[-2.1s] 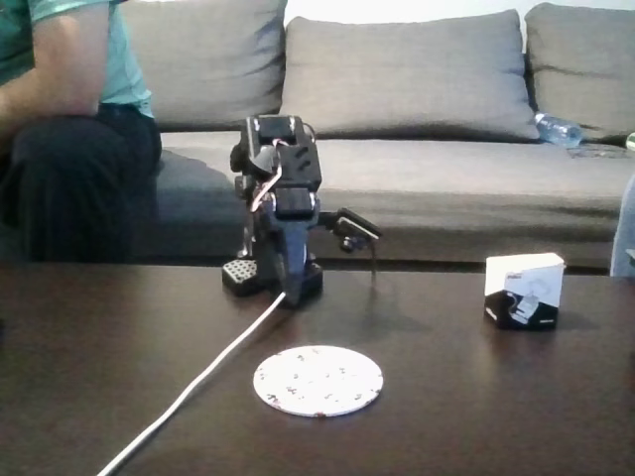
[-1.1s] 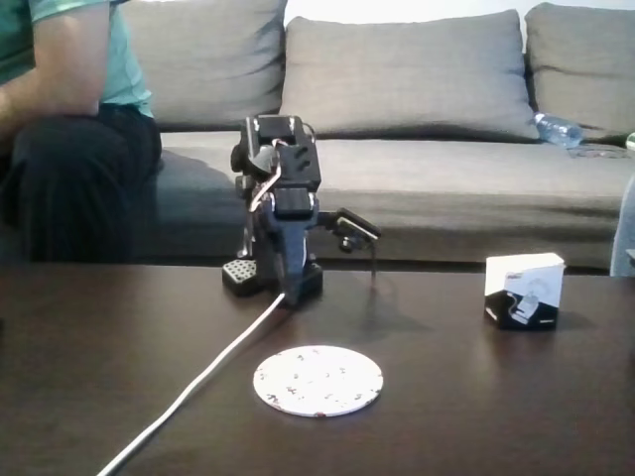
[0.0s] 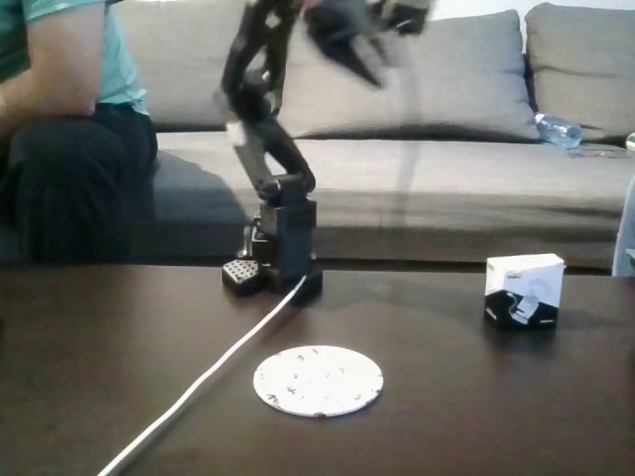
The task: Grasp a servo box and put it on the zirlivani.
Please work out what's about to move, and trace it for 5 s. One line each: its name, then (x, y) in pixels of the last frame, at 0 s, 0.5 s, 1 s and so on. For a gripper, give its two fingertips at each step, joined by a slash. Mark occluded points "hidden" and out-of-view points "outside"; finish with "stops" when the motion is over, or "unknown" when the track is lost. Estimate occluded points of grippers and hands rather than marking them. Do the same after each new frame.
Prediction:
black and white servo box: (524, 292) (524, 292) (524, 292) (524, 292) (524, 292) (524, 292) (524, 292) (522, 287) (518, 281) (495, 242) (424, 212)
gripper: (383, 95)/(390, 78) (443, 165)/(456, 163) (439, 208)/(448, 210) (428, 215)/(435, 216) (445, 247)/(471, 260) (473, 252)/(505, 266) (498, 264)/(532, 279) (507, 277)/(537, 291) (513, 276)/(525, 281) (496, 241)/(509, 244) (424, 203)/(433, 202)

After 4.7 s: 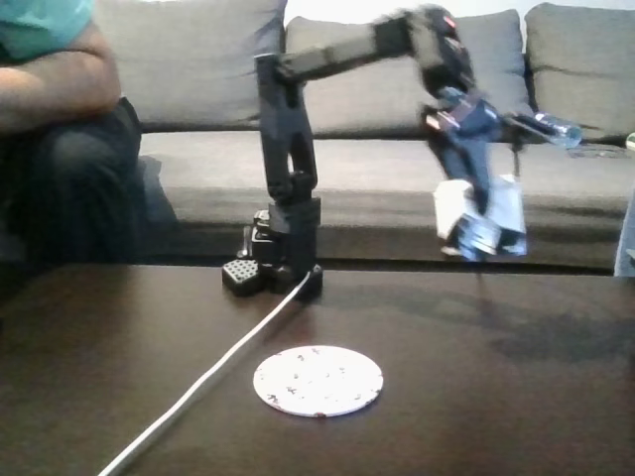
black and white servo box: (480, 218) (386, 207) (331, 246) (309, 288) (300, 309) (292, 330) (284, 351) stops
gripper: (476, 218)/(487, 219) (379, 205)/(384, 203) (317, 242)/(316, 240) (306, 282)/(304, 286) (305, 300)/(303, 308) (307, 301)/(303, 317) (307, 299)/(299, 325) (321, 257)/(318, 267) (279, 246)/(278, 246) (285, 322)/(285, 322) (285, 313)/(285, 313)

